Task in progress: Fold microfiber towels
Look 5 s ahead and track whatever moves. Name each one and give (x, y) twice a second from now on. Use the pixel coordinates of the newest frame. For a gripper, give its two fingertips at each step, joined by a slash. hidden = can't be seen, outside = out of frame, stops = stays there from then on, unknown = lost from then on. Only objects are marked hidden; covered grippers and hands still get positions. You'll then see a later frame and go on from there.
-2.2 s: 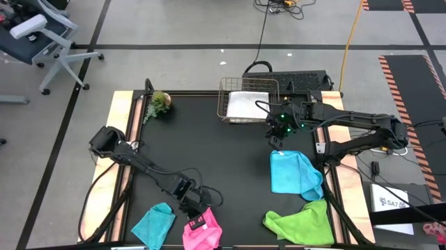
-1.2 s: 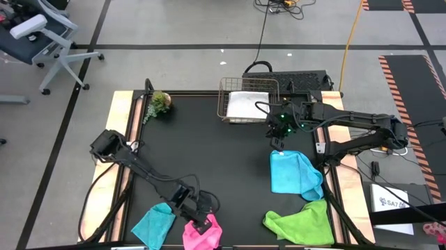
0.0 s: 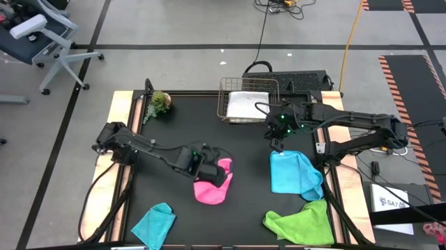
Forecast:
pink microfiber towel: (213, 183) (213, 179) (213, 174) (213, 174) (213, 174) (213, 174) (213, 174) (216, 173) (230, 151) (240, 140) (243, 143)
left gripper: (218, 173)/(220, 171) (217, 166)/(220, 164) (217, 158)/(220, 157) (217, 158)/(220, 156) (217, 158)/(220, 157) (217, 158)/(220, 157) (218, 158)/(220, 157) (220, 156)/(223, 154) (220, 136)/(222, 134) (217, 125)/(219, 122) (213, 127)/(214, 124)
right gripper: (269, 142)/(278, 146) (260, 152)/(270, 158) (251, 163)/(262, 169) (240, 167)/(250, 175) (229, 166)/(236, 177) (225, 166)/(231, 177) (222, 171)/(226, 176) (228, 171)/(230, 173) (244, 159)/(246, 161) (256, 149)/(257, 151) (260, 143)/(262, 145)

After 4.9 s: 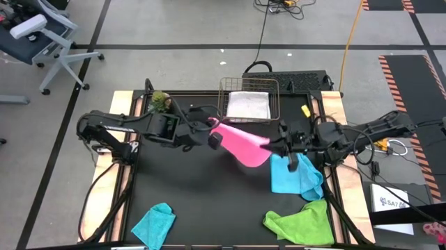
pink microfiber towel: (243, 144) (240, 140) (232, 128) (234, 130) (234, 147) (233, 163) (232, 169) (230, 172) stops
left gripper: (214, 126)/(215, 124) (208, 128)/(210, 125) (207, 122)/(208, 119) (211, 124)/(213, 122) (209, 153)/(211, 150) (207, 181)/(210, 179) (204, 191)/(208, 189) (202, 193)/(209, 189) (208, 188)/(213, 184) stops
right gripper: (261, 145)/(262, 147) (259, 135)/(261, 138) (255, 129)/(256, 132) (258, 129)/(259, 132) (260, 153)/(262, 156) (263, 177)/(265, 179) (261, 186)/(263, 188) (259, 186)/(261, 189) (257, 181)/(259, 184) (257, 176)/(261, 180) (251, 185)/(254, 187)

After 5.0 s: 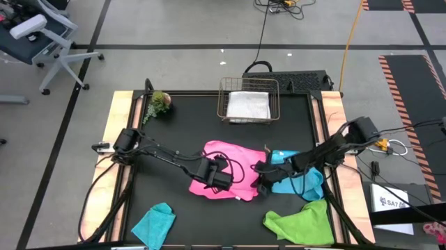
right gripper: (251, 185)/(254, 187) (260, 197)/(263, 199) (254, 199)/(258, 202) (252, 201)/(256, 204) (246, 207)/(250, 211) (248, 211)/(251, 214) (249, 206)/(253, 209) (249, 202)/(252, 205) (246, 201)/(249, 204) (247, 202)/(250, 205) (251, 204)/(254, 208)

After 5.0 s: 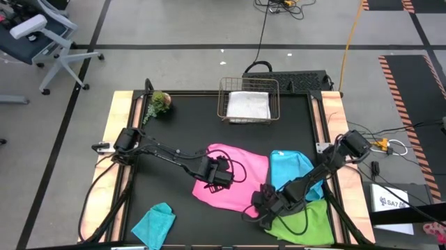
left gripper: (210, 186)/(213, 184) (214, 177)/(218, 175) (215, 169)/(219, 167) (212, 169)/(215, 167) (207, 173)/(210, 171) (202, 178)/(205, 176) (199, 171)/(206, 172) (198, 162)/(209, 166) stops
right gripper: (251, 204)/(254, 208) (251, 197)/(254, 201) (256, 193)/(259, 195) (255, 186)/(258, 188) (254, 182)/(257, 184) (254, 180)/(257, 182) (254, 170)/(258, 176) (254, 160)/(257, 170) (255, 156)/(258, 166) stops

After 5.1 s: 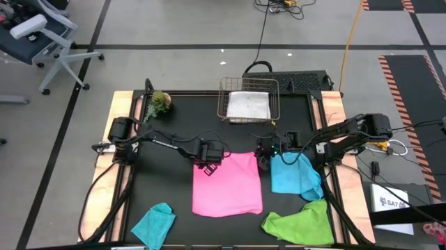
pink microfiber towel: (227, 184) (227, 184) (226, 183) (225, 182) (228, 178) (230, 175) (228, 178) (228, 184) (227, 186) stops
left gripper: (199, 161)/(207, 165) (201, 163)/(205, 165) (202, 163)/(205, 165) (202, 163)/(205, 164) (205, 160)/(208, 161) (208, 159)/(211, 160) (205, 163)/(208, 164) (201, 182)/(204, 184) (199, 191)/(201, 193) (197, 197)/(200, 199) (195, 201)/(200, 203)
right gripper: (254, 154)/(258, 163) (252, 156)/(255, 162) (251, 157)/(253, 160) (252, 155)/(254, 158) (256, 152)/(258, 155) (259, 152)/(261, 155) (259, 160)/(261, 163) (258, 174)/(260, 177) (258, 184)/(260, 186) (257, 192)/(259, 194) (254, 198)/(257, 201)

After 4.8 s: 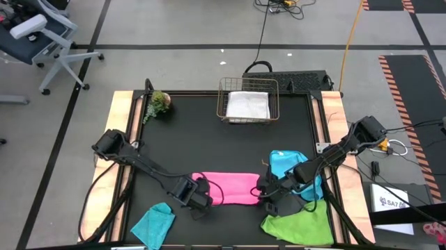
pink microfiber towel: (226, 188) (226, 189) (226, 189) (226, 187) (226, 184) (226, 181) (226, 179) (226, 180) (226, 182) stops
left gripper: (196, 201)/(199, 202) (195, 201)/(202, 203) (198, 194)/(203, 196) (198, 191)/(202, 193) (203, 188)/(207, 190) (209, 186)/(212, 188) (211, 185)/(214, 187) (208, 187)/(211, 188) (205, 190)/(209, 191) (202, 193)/(206, 194) (201, 194)/(204, 196)
right gripper: (257, 197)/(259, 199) (250, 196)/(255, 201) (245, 182)/(251, 191) (245, 178)/(250, 187) (244, 178)/(251, 186) (244, 178)/(252, 186) (245, 181)/(253, 188) (248, 186)/(255, 193) (250, 186)/(256, 194) stops

